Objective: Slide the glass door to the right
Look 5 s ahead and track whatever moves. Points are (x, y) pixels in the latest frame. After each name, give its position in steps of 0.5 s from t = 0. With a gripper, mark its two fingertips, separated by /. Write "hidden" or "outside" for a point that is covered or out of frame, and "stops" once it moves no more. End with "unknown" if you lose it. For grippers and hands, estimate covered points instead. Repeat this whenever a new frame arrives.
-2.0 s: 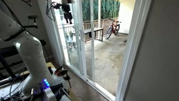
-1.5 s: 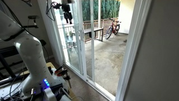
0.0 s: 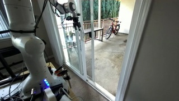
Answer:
gripper: (80, 31)/(77, 30) (82, 31)/(79, 30) (82, 31)/(78, 30) (81, 31)/(78, 30) (83, 32)/(80, 30) (83, 33)/(80, 31) (82, 33)/(80, 31) (88, 33)/(85, 30) (85, 33)/(83, 30) (83, 34)/(80, 31) (82, 33)/(79, 31)

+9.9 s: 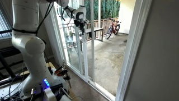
gripper: (83, 34)/(81, 31) (83, 34)/(82, 31) (90, 35)/(88, 31) (90, 37)/(88, 34) (85, 38)/(83, 35) (82, 36)/(79, 33) (83, 35)/(80, 32) (81, 33)/(78, 30) (82, 32)/(80, 29) (84, 33)/(82, 30) (85, 33)/(82, 30)

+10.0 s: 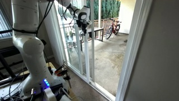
white-framed sliding glass door: (74, 36) (76, 36) (77, 37) (79, 37) (80, 37) stops
gripper: (84, 35)/(83, 32) (86, 36)/(85, 32) (89, 37)/(88, 33) (91, 37)/(90, 33) (92, 37)/(92, 33) (100, 40)/(100, 35) (97, 42)/(96, 37) (93, 39)/(92, 34) (92, 38)/(90, 33) (92, 37)/(90, 32) (93, 35)/(91, 31)

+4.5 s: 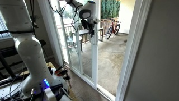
white-framed sliding glass door: (81, 38) (81, 38) (81, 38) (81, 38) (81, 38) (81, 38) (81, 38) (81, 38) (82, 38) (84, 39) (88, 40)
gripper: (92, 37)/(90, 32) (93, 35)/(91, 31) (95, 36)/(93, 32) (96, 37)/(94, 33) (96, 37)/(94, 33) (96, 37)/(94, 33) (96, 37)/(94, 33) (95, 40)/(93, 36) (96, 40)/(94, 36) (99, 41)/(97, 37) (105, 42)/(103, 38)

